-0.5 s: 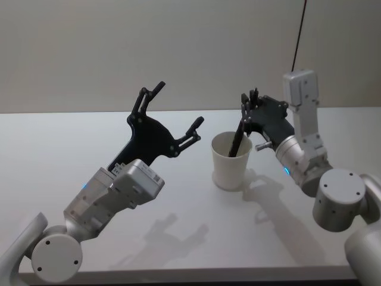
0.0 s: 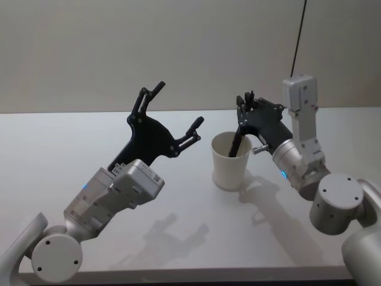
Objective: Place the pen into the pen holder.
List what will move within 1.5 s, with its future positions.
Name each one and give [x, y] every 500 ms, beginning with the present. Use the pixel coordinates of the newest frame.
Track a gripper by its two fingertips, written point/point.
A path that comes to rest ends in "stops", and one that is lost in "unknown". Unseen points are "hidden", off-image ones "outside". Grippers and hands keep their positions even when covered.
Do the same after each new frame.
black pen: [242, 127] [240, 152] stops
robot's right gripper: [238, 99]/[244, 97] [230, 97]/[245, 91] [222, 99]/[253, 87] [222, 99]/[257, 85]

